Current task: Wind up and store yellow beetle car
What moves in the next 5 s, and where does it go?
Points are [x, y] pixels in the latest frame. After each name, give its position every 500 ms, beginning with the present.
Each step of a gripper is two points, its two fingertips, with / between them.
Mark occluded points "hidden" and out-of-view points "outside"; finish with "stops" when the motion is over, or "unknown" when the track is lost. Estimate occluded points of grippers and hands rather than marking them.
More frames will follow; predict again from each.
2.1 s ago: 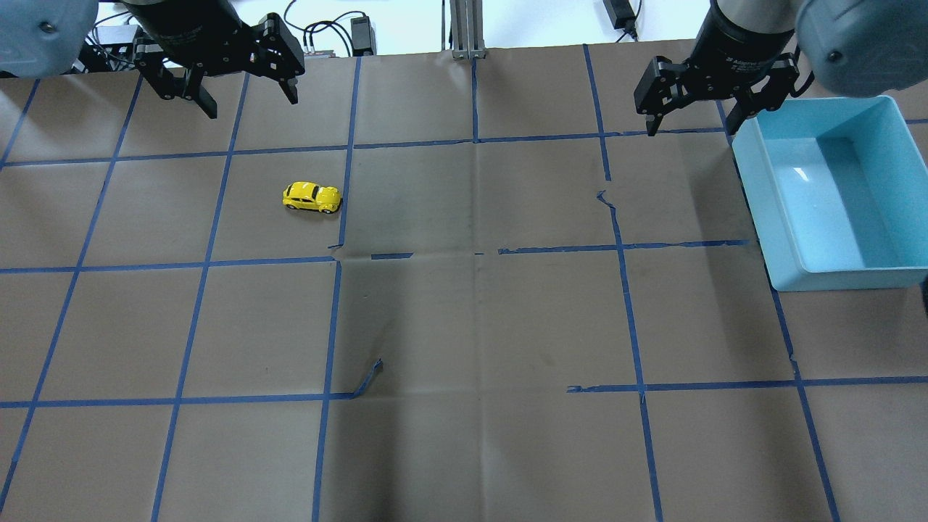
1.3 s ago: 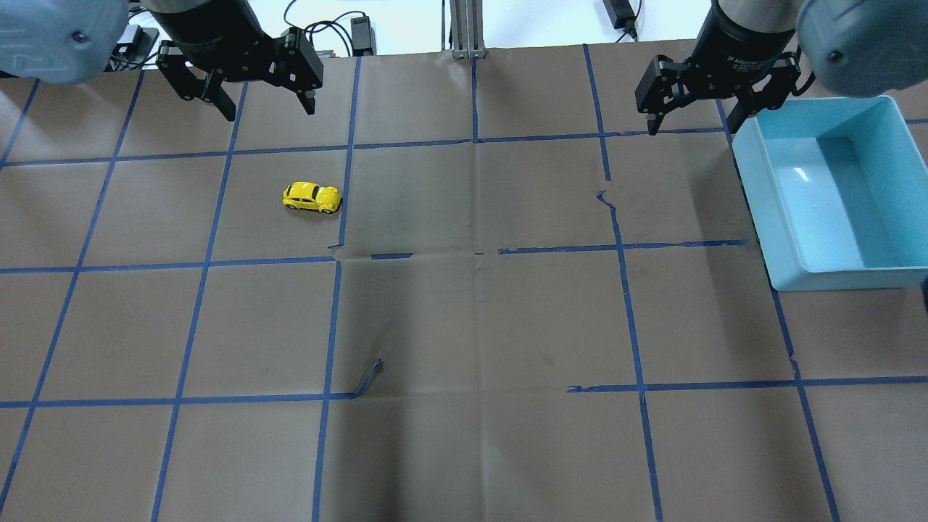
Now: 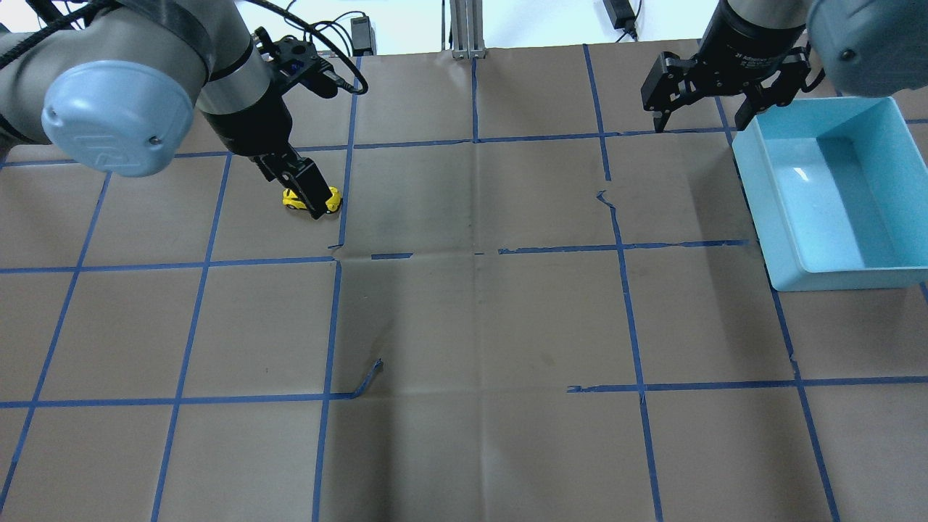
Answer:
robot's left gripper: [278, 179]/[320, 213] [306, 172]/[317, 218] [308, 165]/[302, 209] [313, 163]/[302, 203] [317, 168]/[307, 205] [316, 175]/[309, 203] [316, 179]/[311, 198] [318, 176]/[314, 193] [326, 180]/[324, 196] [324, 182]/[322, 199] [321, 186]/[319, 203]

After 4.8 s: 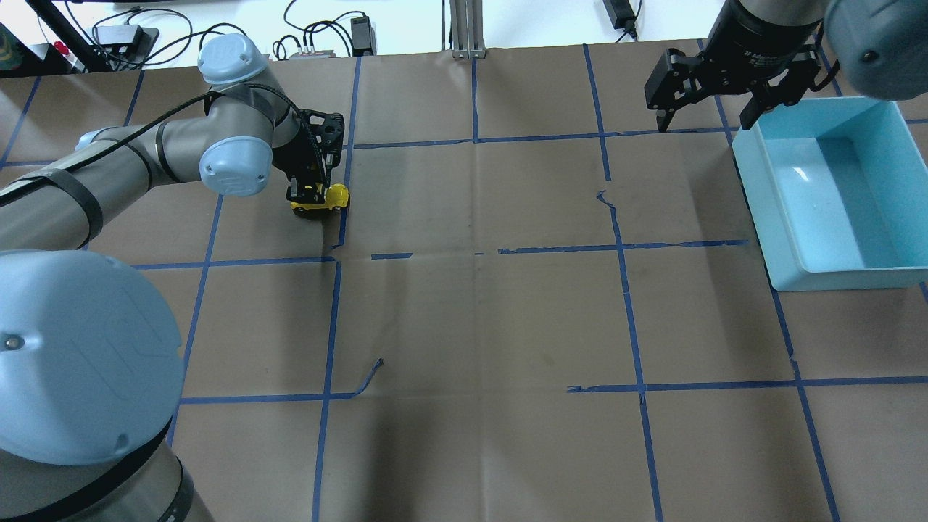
yellow beetle toy car: [319, 197] [316, 198] [306, 197] [296, 196] [291, 196] [285, 197] [277, 197] [275, 197] [276, 197] [305, 196] [425, 191]
robot's left gripper: [322, 185]/[320, 202] [320, 187]/[318, 204] [308, 187]/[306, 203] [298, 185]/[296, 201] [293, 186]/[290, 202] [287, 186]/[284, 203] [280, 186]/[277, 203] [276, 186]/[274, 203] [276, 183]/[273, 203] [269, 149]/[267, 192] [266, 122]/[291, 163]
robot's right gripper: [664, 125]/[740, 124] [663, 125]/[740, 124] [663, 124]/[739, 122] [663, 122]/[739, 121] [665, 122]/[742, 120] [666, 120]/[743, 119] [667, 121]/[744, 119] [667, 120]/[744, 119] [668, 113]/[747, 112] stops

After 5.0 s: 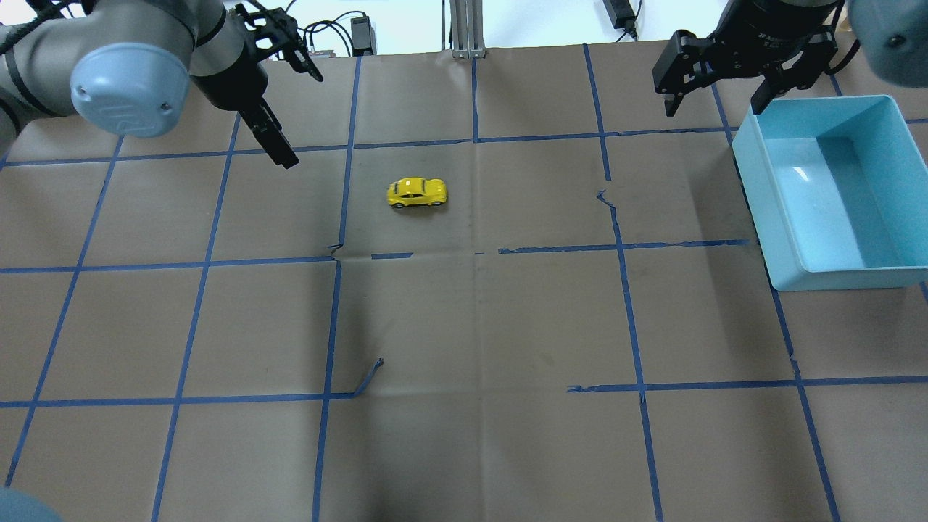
yellow beetle toy car: [416, 191] [572, 182] [670, 175] [709, 171] stops
robot's left gripper: [267, 123]/[291, 165] [230, 125]/[285, 150] [223, 135]/[290, 141] [221, 140]/[290, 142] stops
robot's right gripper: [671, 110]/[751, 108] [671, 111]/[750, 109] [669, 112]/[747, 110] [668, 112]/[745, 111] [662, 109]/[737, 104] [654, 126]/[713, 98] [668, 155]/[690, 106] [712, 165]/[712, 118] [735, 171]/[727, 126] [743, 174]/[727, 131] [737, 177]/[718, 136]

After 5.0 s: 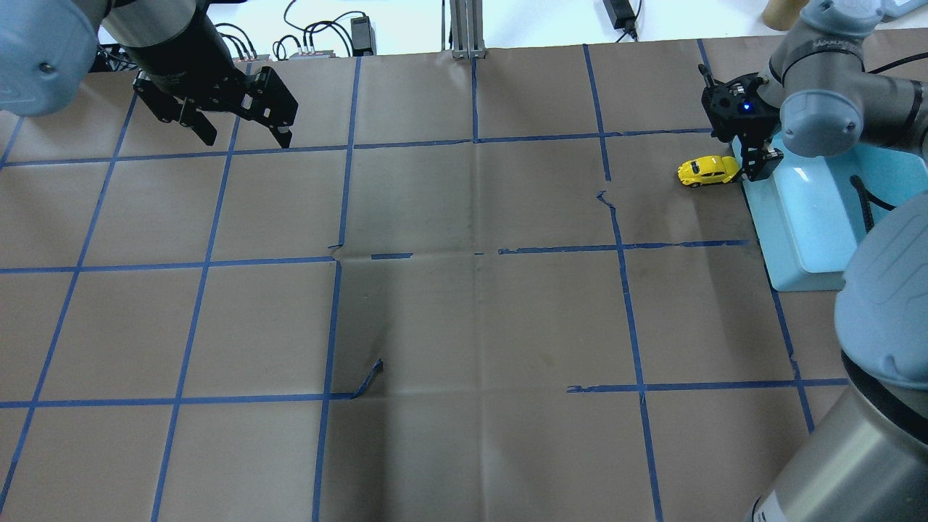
yellow beetle toy car: [709, 171] [709, 171] [709, 171] [709, 170] [710, 164] [710, 124] [766, 121] [841, 150] [842, 173] [828, 197] [819, 211]
robot's right gripper: [737, 177]/[719, 135] [731, 183]/[716, 142] [723, 185]/[710, 146] [718, 183]/[708, 154] [716, 169]/[711, 151] [708, 122]/[703, 103] [767, 121]/[759, 102] [853, 154]/[842, 135] [867, 172]/[855, 153] [837, 202]/[828, 183] [829, 217]/[819, 194]

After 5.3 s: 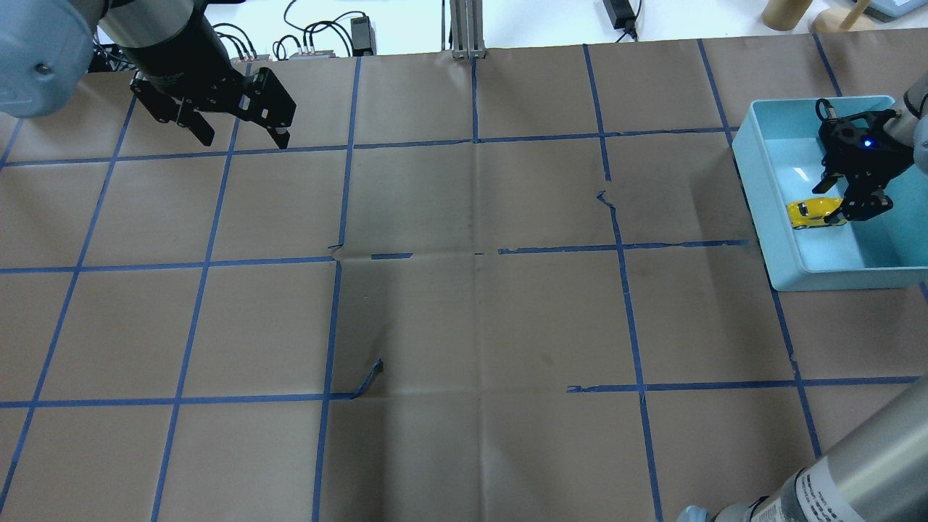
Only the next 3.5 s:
robot's right gripper: [831, 219]/[820, 191] [839, 207]/[829, 179] [836, 183]/[829, 156] [825, 168]/[827, 141] [802, 131]/[830, 109] [742, 98]/[802, 80] [664, 76]/[735, 71] [646, 92]/[719, 93]

